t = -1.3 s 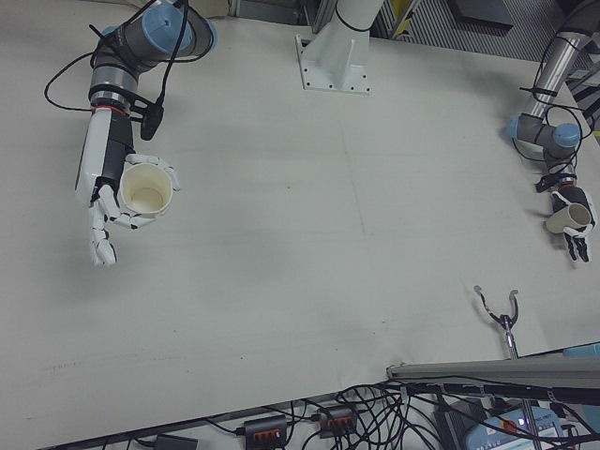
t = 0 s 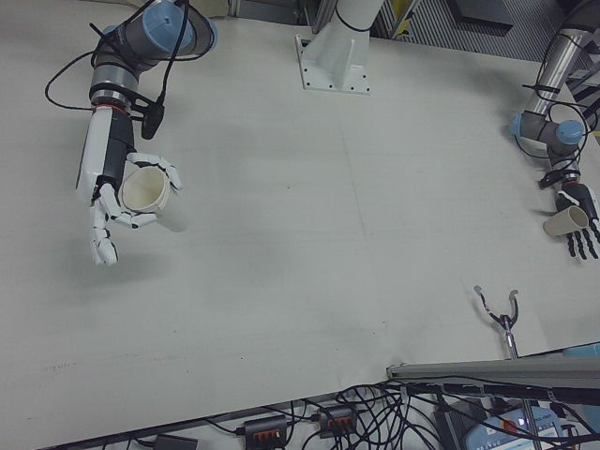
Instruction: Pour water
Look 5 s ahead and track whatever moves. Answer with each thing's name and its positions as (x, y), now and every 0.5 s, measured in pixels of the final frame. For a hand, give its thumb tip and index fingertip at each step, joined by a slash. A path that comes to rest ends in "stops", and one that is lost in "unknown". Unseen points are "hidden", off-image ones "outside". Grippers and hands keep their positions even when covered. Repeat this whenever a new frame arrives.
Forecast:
white paper cup: (155, 198) (150, 210) (146, 222) (137, 225) (126, 224) (115, 222) (113, 223) (111, 225) (114, 226) (117, 227) (120, 228)
left robot hand: (180, 188)/(156, 217) (176, 202)/(152, 230) (171, 215)/(149, 242) (162, 220)/(141, 244) (150, 221)/(130, 240) (138, 221)/(120, 237) (139, 221)/(115, 238) (141, 221)/(111, 239) (150, 217)/(99, 251) (160, 212)/(86, 265) (169, 193)/(64, 263)
right robot hand: (559, 192)/(596, 257) (566, 189)/(598, 251) (573, 187)/(598, 245) (575, 184)/(598, 241) (576, 183)/(598, 239) (577, 181)/(598, 236) stops

